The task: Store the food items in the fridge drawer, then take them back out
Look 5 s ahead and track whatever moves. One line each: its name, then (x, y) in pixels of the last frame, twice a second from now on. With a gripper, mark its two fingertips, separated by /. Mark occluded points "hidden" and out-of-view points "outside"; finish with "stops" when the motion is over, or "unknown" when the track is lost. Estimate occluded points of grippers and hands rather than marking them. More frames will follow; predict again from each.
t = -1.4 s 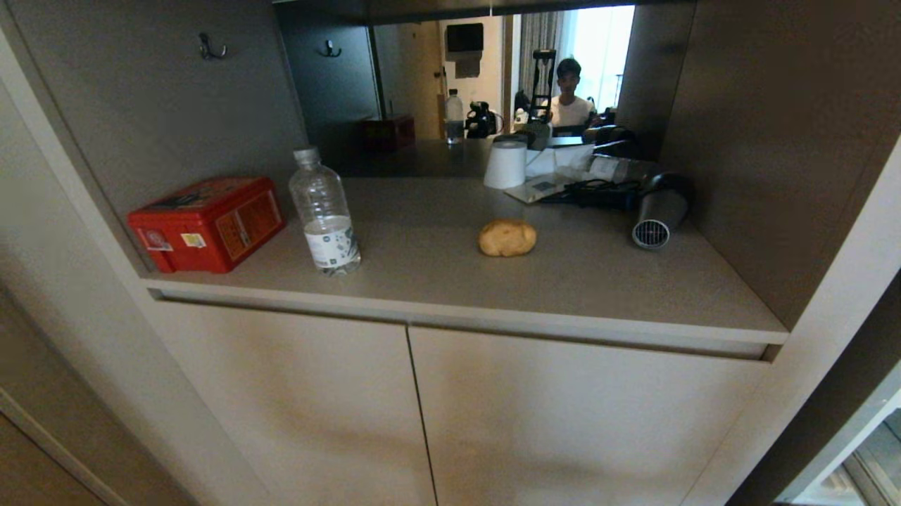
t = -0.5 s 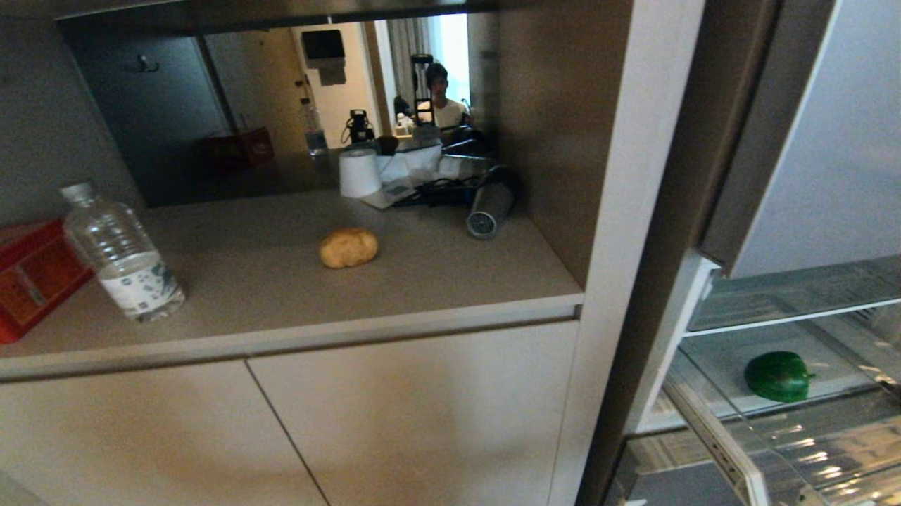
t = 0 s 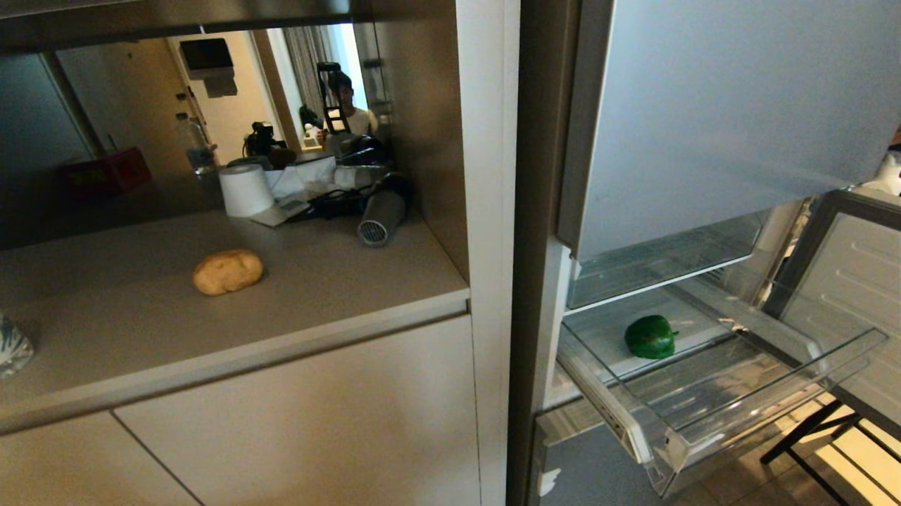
clear plastic fridge drawer: (700, 370) (703, 374) (706, 378) (709, 382) (714, 389) (718, 395) stops
green bell pepper: (649, 337) (651, 340) (653, 343) (656, 347) (662, 354) (667, 361) stops
left gripper: outside outside outside outside outside outside outside outside (107, 351)/(96, 343) (169, 305)/(159, 300) (195, 271)/(185, 267)

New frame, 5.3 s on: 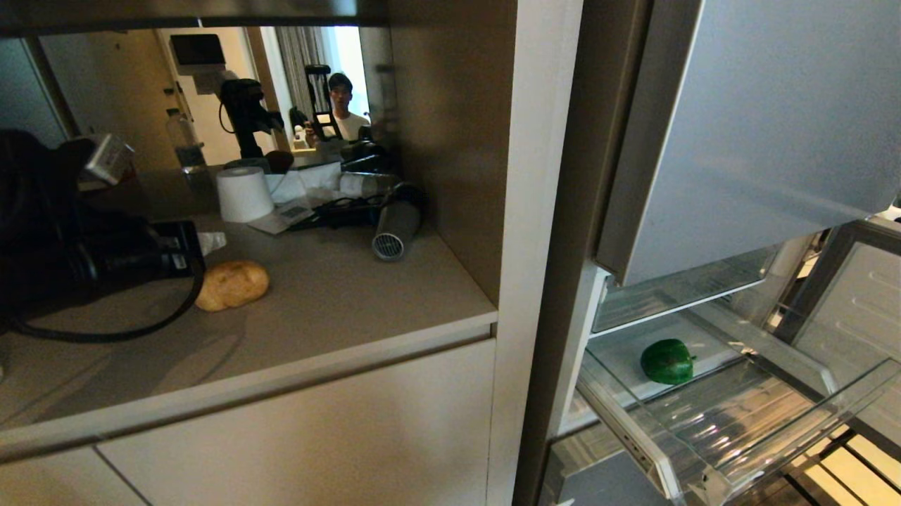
brown potato: (231, 285) (231, 285) (231, 285) (231, 285) (231, 285) (234, 286) (243, 287) (246, 287) (248, 287) (255, 289) (260, 290)
left gripper: (224, 240)/(213, 236) (232, 215)/(193, 216) (226, 225)/(185, 226) (231, 245)/(190, 243) (243, 269)/(203, 263) (253, 288)/(210, 277) (264, 293)/(219, 282) (268, 296)/(223, 285) (267, 302)/(221, 290) (269, 308)/(223, 297) (275, 307)/(229, 296)

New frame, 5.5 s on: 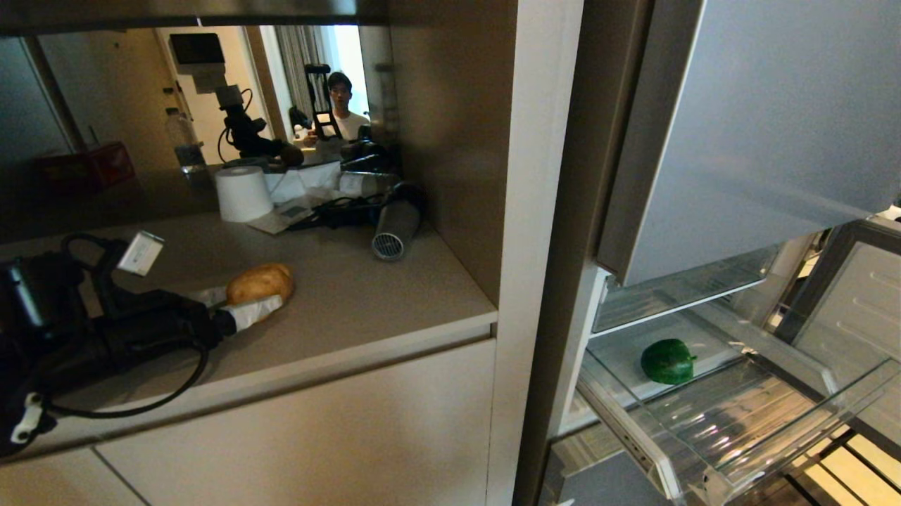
brown potato: (260, 290) (260, 290) (260, 290) (258, 288) (251, 258) (286, 269) (356, 282) (449, 290) (551, 330) (608, 358) (657, 397)
left gripper: (280, 299)/(234, 290) (283, 302)/(238, 291) (279, 301)/(242, 291) (274, 300)/(241, 289) (267, 270)/(234, 262) (300, 287)/(264, 274) (369, 303)/(331, 286) (465, 314)/(426, 293) (576, 361)/(536, 330) (643, 387)/(600, 354) (693, 430)/(646, 398)

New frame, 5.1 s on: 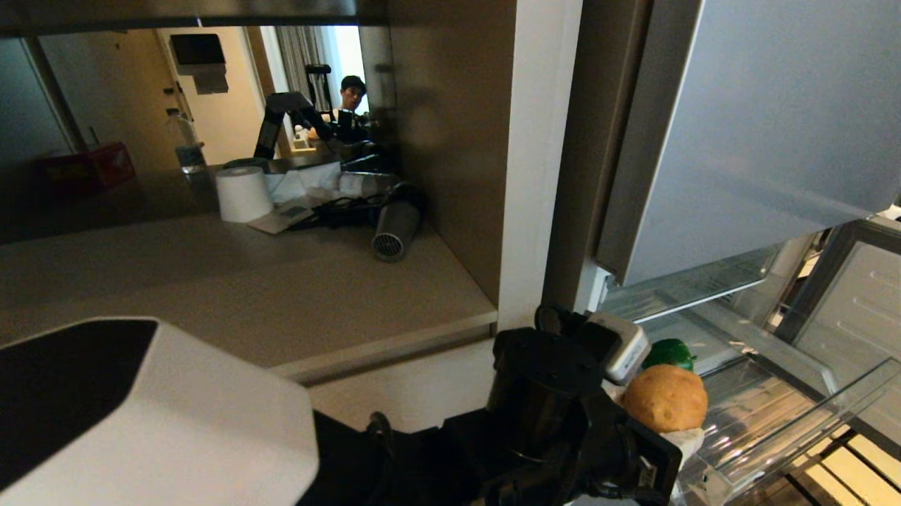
brown potato: (663, 402) (681, 382) (699, 361) (702, 352) (705, 354) (711, 371) (742, 427) (820, 398) (816, 399) (808, 399) (808, 399)
left gripper: (700, 436)/(652, 403) (715, 413)/(668, 384) (730, 390)/(683, 364) (729, 377)/(686, 354) (731, 377)/(688, 356) (736, 381)/(686, 358) (740, 386)/(669, 356) (739, 380)/(668, 351) (672, 392)/(602, 359) (591, 356)/(523, 325) (510, 300)/(455, 276)

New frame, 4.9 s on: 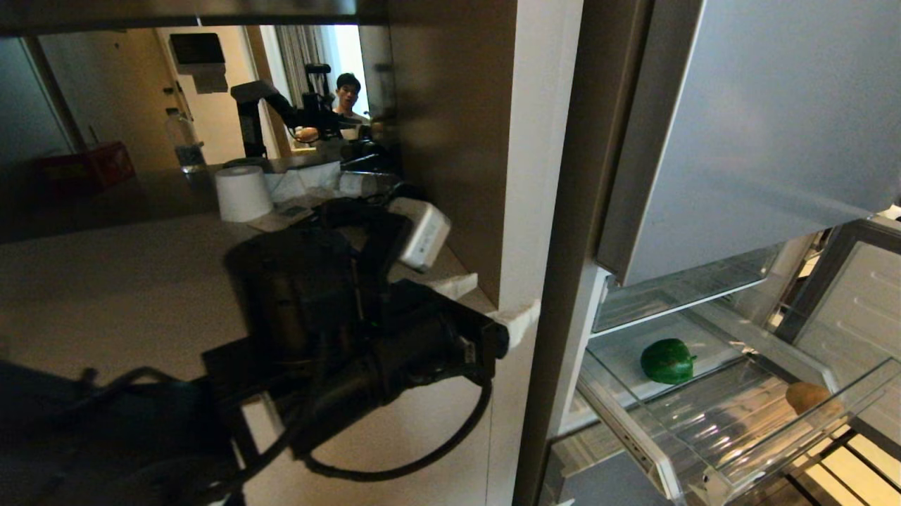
brown potato: (808, 399) (808, 399) (808, 399) (808, 399) (808, 399) (804, 400) (794, 402) (745, 402) (705, 402) stops
clear plastic fridge drawer: (718, 395) (718, 395) (718, 395) (718, 395) (718, 395) (713, 395) (702, 396) (653, 396) (612, 398) stops
green bell pepper: (667, 361) (667, 361) (667, 361) (667, 361) (667, 361) (662, 362) (651, 363) (606, 364) (569, 364) stops
left gripper: (538, 305)/(476, 280) (332, 265)/(320, 255) (65, 360)/(55, 351) (28, 467)/(17, 460) outside outside outside outside outside outside outside

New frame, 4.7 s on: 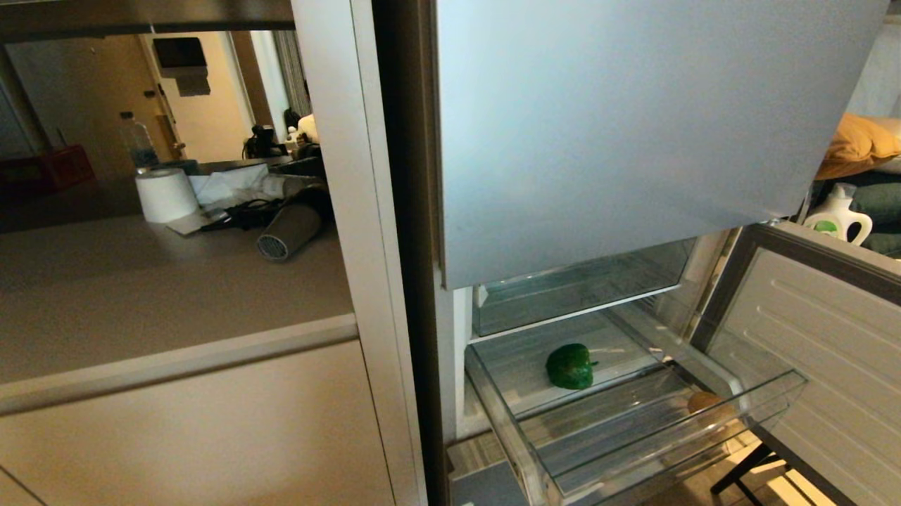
brown potato: (708, 406) (708, 406) (708, 406) (708, 406) (708, 406) (699, 397) (679, 382) (658, 365) (641, 347) (632, 340) (628, 337)
clear plastic fridge drawer: (614, 401) (614, 401) (614, 401) (614, 401) (614, 401) (605, 392) (589, 377) (573, 362) (562, 350) (556, 344) (555, 343)
green bell pepper: (570, 367) (570, 367) (570, 367) (570, 367) (570, 367) (563, 359) (550, 342) (535, 325) (524, 312) stops
right gripper: outside outside outside (729, 469)/(734, 462) (708, 456)/(712, 450) (679, 438)/(683, 432) (653, 410)/(657, 405) (629, 381)/(633, 377) (611, 361)/(615, 357) (599, 355)/(604, 351) (589, 350)/(593, 345)

